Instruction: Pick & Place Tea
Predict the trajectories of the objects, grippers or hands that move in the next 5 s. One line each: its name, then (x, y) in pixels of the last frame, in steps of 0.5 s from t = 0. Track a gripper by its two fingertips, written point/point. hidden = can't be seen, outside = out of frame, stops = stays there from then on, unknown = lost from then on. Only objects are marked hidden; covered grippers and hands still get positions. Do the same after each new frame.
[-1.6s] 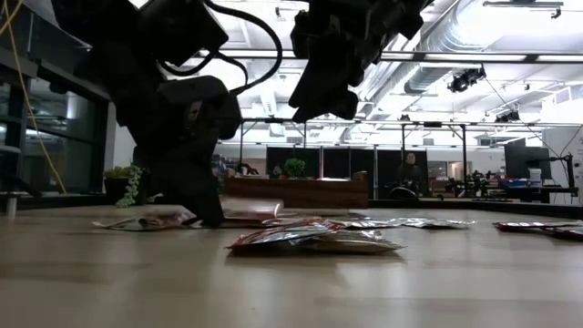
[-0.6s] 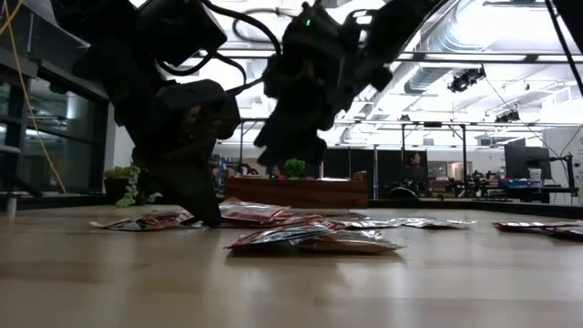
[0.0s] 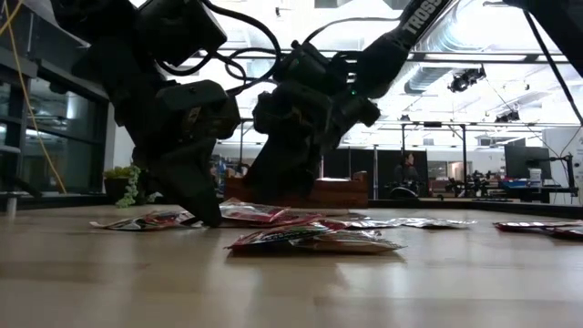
red tea packet: (252, 210) (253, 211) (253, 211) (257, 206) (275, 180) (293, 154) (319, 128) (335, 133) (327, 155) (331, 165) (335, 175)
red foil tea packet: (143, 220) (142, 221) (140, 222) (138, 222) (133, 223) (128, 224) stops
robot's left gripper: (216, 225)/(216, 225) (216, 225)/(216, 225) (216, 225)/(216, 225) (216, 226)/(216, 226) (215, 226)/(215, 226) (229, 207)/(229, 207) (249, 190)/(249, 190) (254, 188)/(254, 188) stops
robot's right gripper: (243, 183)/(245, 201) (240, 184)/(243, 200) (243, 193)/(245, 201) (244, 198)/(244, 198) (252, 155)/(252, 155) (281, 135)/(281, 135) (318, 108)/(318, 108) (340, 114)/(340, 114) (333, 140)/(333, 140) (340, 158)/(340, 158) (342, 162)/(342, 162)

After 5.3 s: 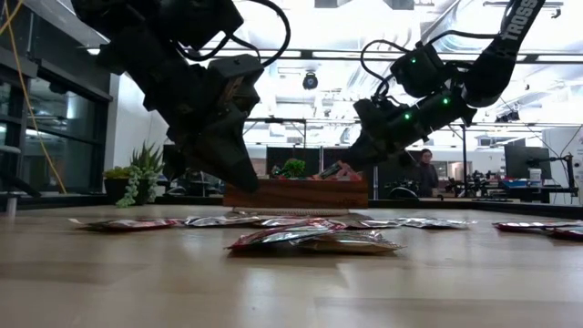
tan tea packet: (434, 223) (434, 223) (434, 223) (434, 223) (434, 223) (434, 223) (433, 223) (431, 222) (425, 221) (422, 207) (419, 192)
robot's left gripper: (255, 189)/(255, 189) (257, 190)/(257, 190) (262, 186)/(262, 186) (280, 171)/(280, 171) (279, 171)/(279, 171) (277, 171)/(277, 171) stops
robot's right gripper: (340, 160)/(345, 164) (338, 129)/(346, 138) (374, 109)/(378, 123) (422, 150)/(429, 166) (454, 170)/(448, 183) (456, 214)/(434, 208) (453, 239)/(430, 230) (455, 248)/(438, 243) (448, 252)/(440, 249) (446, 247)/(446, 247) (421, 178)/(421, 178)

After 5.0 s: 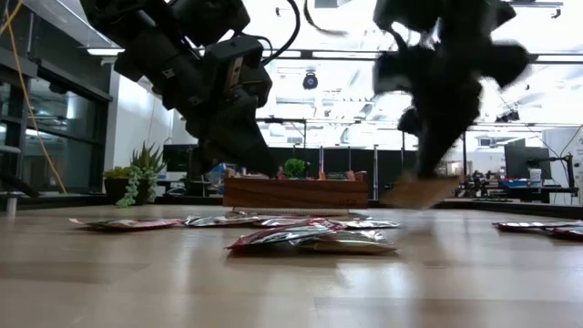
tan tea packet: (419, 192) (407, 155) (395, 118) (383, 80) (369, 71) (356, 61) (348, 57) (345, 56) (344, 57) (335, 70) (316, 84)
robot's left gripper: (274, 172)/(274, 172) (289, 152)/(289, 152) (311, 95)/(312, 89) (335, 40)/(336, 29) (334, 40)/(335, 29) (338, 34)/(340, 23) (337, 34)/(338, 29) (336, 34)/(336, 34) (336, 35)/(336, 35) (330, 48)/(330, 48) (316, 65)/(316, 65)
robot's right gripper: (421, 178)/(421, 178) (370, 64)/(370, 64) (384, 46)/(384, 46) (381, 48)/(381, 48) (361, 28)/(361, 28) (350, 27)/(350, 27) (347, 25)/(347, 25) (345, 24)/(345, 24) (342, 25)/(342, 25) outside/(349, 20) outside/(391, 4)

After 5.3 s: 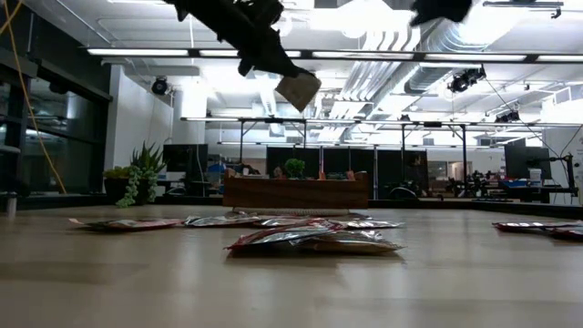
tan tea packet: (298, 89) (279, 112) (269, 134) (260, 155) (254, 167) (251, 174) stops
robot's left gripper: (296, 74)/(296, 74) (277, 101)/(277, 101) (266, 129)/(266, 129) (261, 139)/(261, 139) (252, 153)/(252, 153) (248, 159)/(256, 150) (255, 140)/(266, 131) (267, 135)/(274, 118) (281, 120)/(286, 96) (312, 129)/(319, 113) (334, 153)/(334, 153)
robot's right gripper: (410, 10)/(409, 25) (423, 40)/(422, 56) (423, 46)/(422, 60) (422, 49)/(422, 63) (421, 48)/(420, 62) (420, 49)/(420, 62) (420, 48)/(419, 62) (401, 93)/(396, 105) (389, 152)/(384, 164) (383, 166)/(382, 176) (396, 173)/(395, 182)

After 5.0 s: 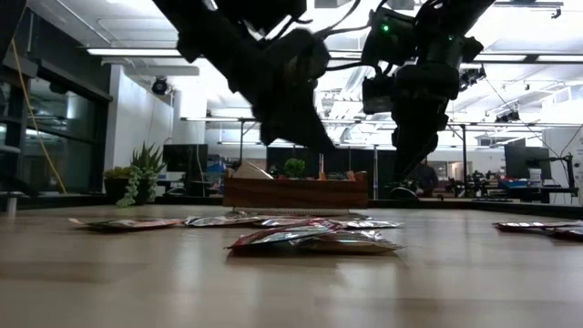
beige printed foil tea packet: (363, 223) (363, 223) (363, 223) (363, 223) (363, 222) (361, 222) (360, 222) (368, 210) (384, 191) (399, 172) (405, 150)
robot's left gripper: (334, 153)/(334, 153) (341, 194)/(341, 194) (344, 196)/(344, 196) (345, 224)/(345, 224) (335, 232)/(335, 232) (334, 233)/(334, 233) (332, 235)/(332, 235) (331, 235)/(331, 235) (348, 222)/(351, 221) (359, 163)/(372, 148) (335, 83)/(344, 70)
robot's right gripper: (396, 173)/(395, 182) (388, 169)/(388, 179) (373, 167)/(377, 183) (374, 171)/(381, 190) (380, 184)/(392, 202) (367, 212)/(380, 231) (359, 217)/(371, 237) (373, 231)/(374, 233) (370, 206)/(370, 207) (396, 171)/(396, 171) (409, 135)/(409, 135)

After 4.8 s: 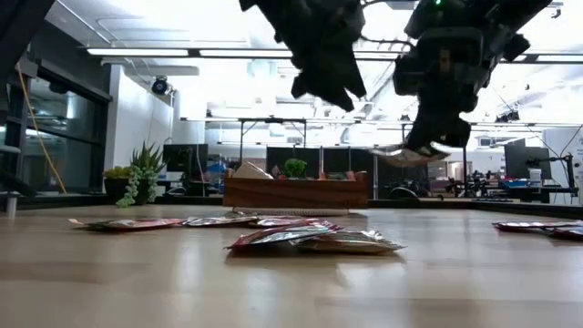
beige printed foil tea packet: (408, 156) (401, 141) (371, 110) (327, 96) (308, 89) (298, 84) (297, 86) stops
robot's left gripper: (349, 109)/(359, 96) (314, 63)/(322, 53) (273, 59)/(280, 50) (228, 75)/(234, 64) (244, 71)/(247, 55) (267, 53)/(269, 34) (290, 55)/(292, 36) (289, 77)/(294, 61) (294, 53)/(297, 39) (287, 66)/(291, 56) (295, 74)/(299, 63)
robot's right gripper: (409, 147)/(409, 147) (402, 131)/(402, 131) (377, 109)/(377, 109) (330, 84)/(330, 84) (312, 90)/(312, 90) (300, 75)/(300, 75) (295, 73)/(295, 73) stops

